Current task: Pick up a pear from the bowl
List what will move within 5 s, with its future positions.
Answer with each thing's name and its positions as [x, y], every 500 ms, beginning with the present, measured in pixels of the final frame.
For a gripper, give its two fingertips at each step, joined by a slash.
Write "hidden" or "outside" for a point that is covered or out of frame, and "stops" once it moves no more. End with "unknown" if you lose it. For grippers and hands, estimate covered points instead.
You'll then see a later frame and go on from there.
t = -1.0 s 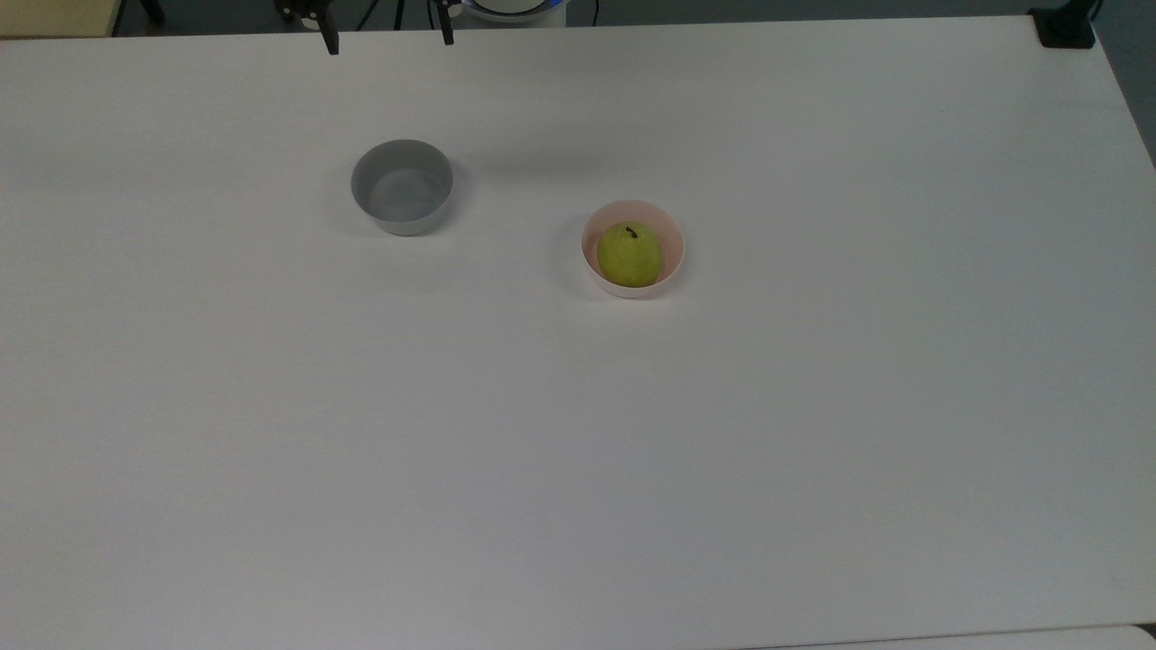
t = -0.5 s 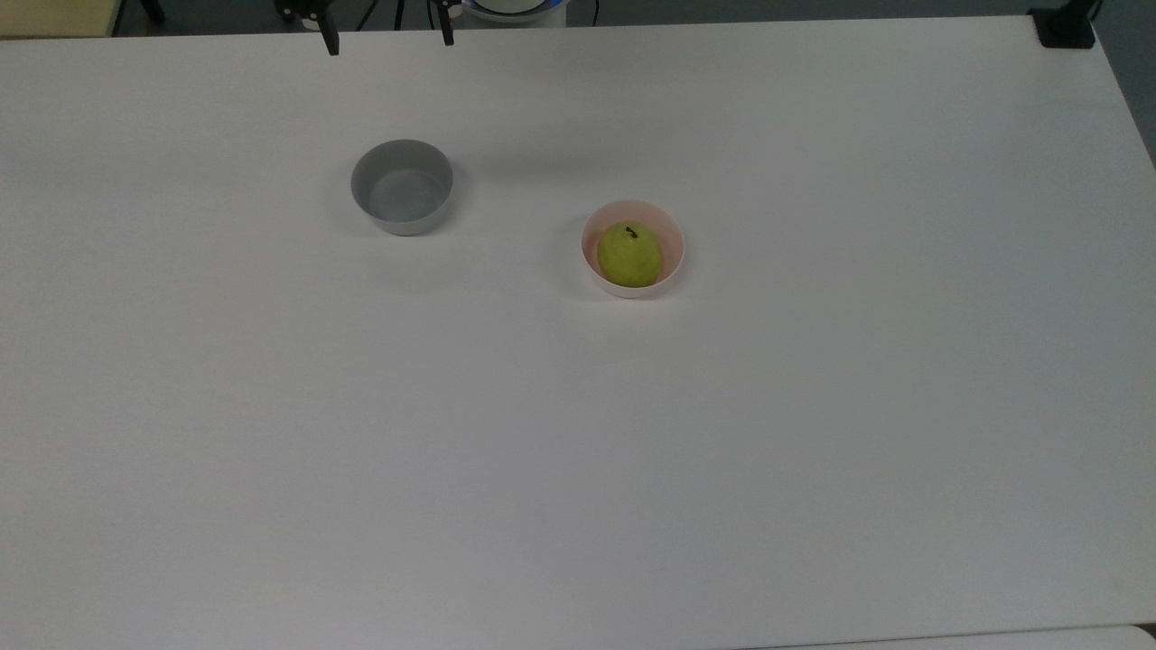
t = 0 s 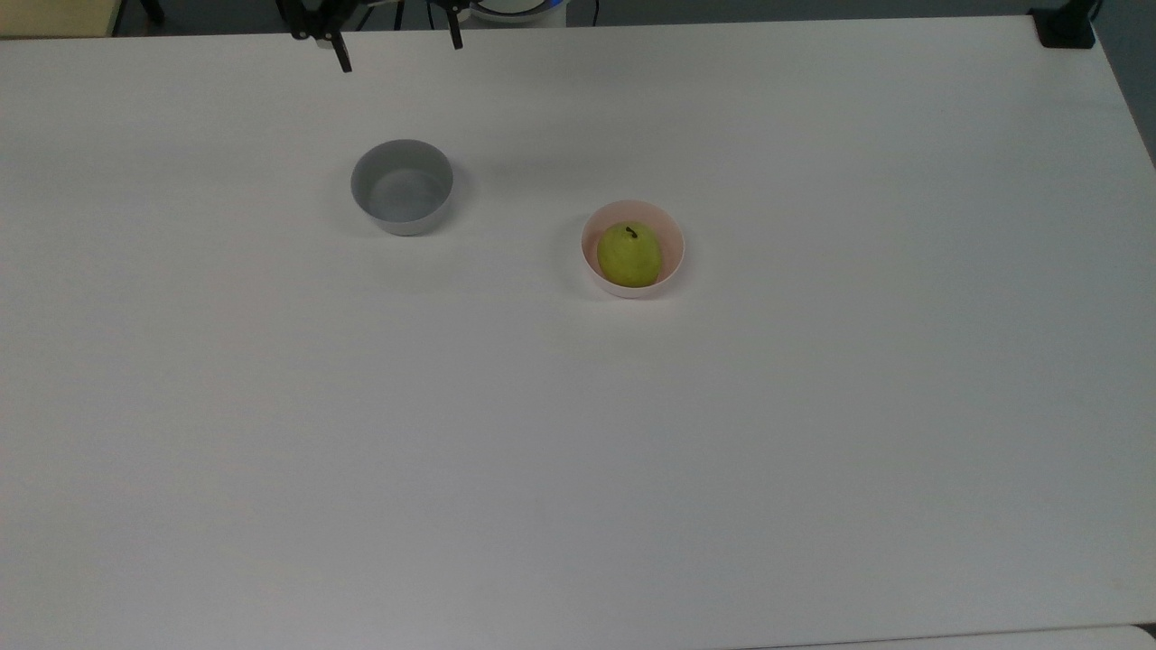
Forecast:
green pear: [629, 255] [629, 255] [629, 255] [629, 255] [630, 255] [635, 255] [631, 255] [615, 223] [577, 151] [502, 103] [392, 94]
black two-finger gripper: [347, 70]/[459, 47] [453, 103]/[550, 65] [555, 170]/[648, 144] [602, 227]/[686, 207] [607, 248]/[679, 232] [612, 254]/[666, 242] [608, 255]/[660, 244] [589, 221]/[644, 211] [546, 149]/[611, 140] [467, 101]/[536, 91] [354, 94]/[425, 82]

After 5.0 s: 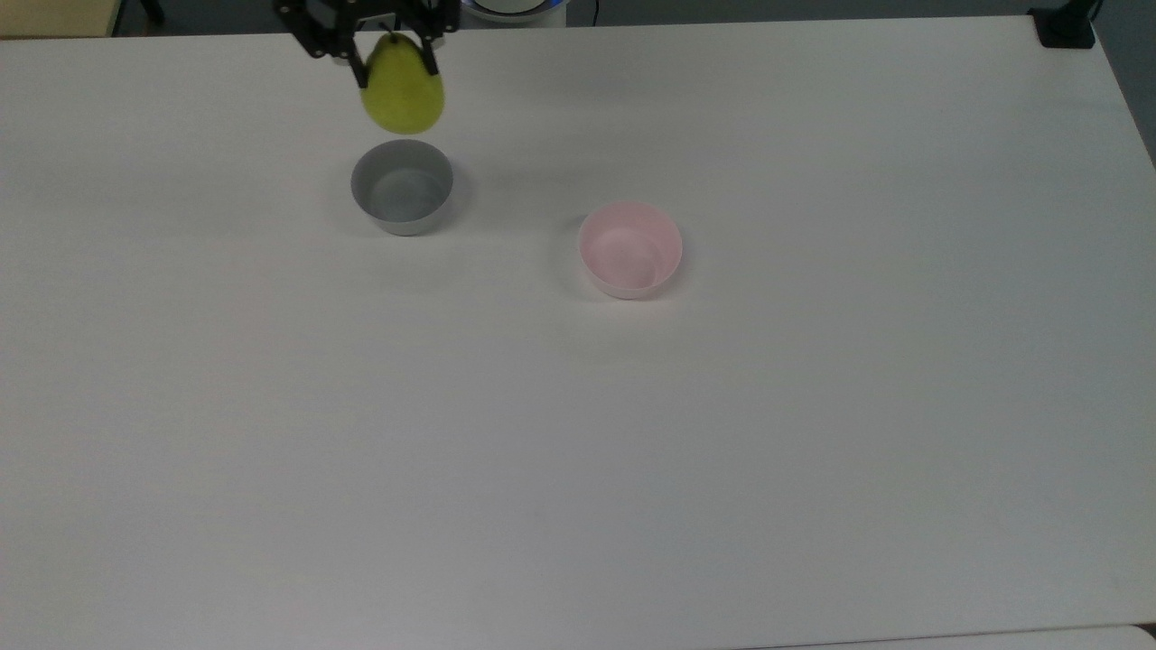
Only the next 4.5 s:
green pear: [401, 87] [313, 166] [257, 238] [245, 279] [254, 288] stops
black two-finger gripper: [363, 87]/[433, 74] [275, 166]/[344, 153] [219, 237]/[283, 228] [207, 277]/[267, 268] [208, 283]/[275, 274] [185, 279]/[276, 266] [192, 210]/[292, 210] [251, 83]/[356, 87] [313, 23]/[427, 24] [318, 47]/[434, 44]

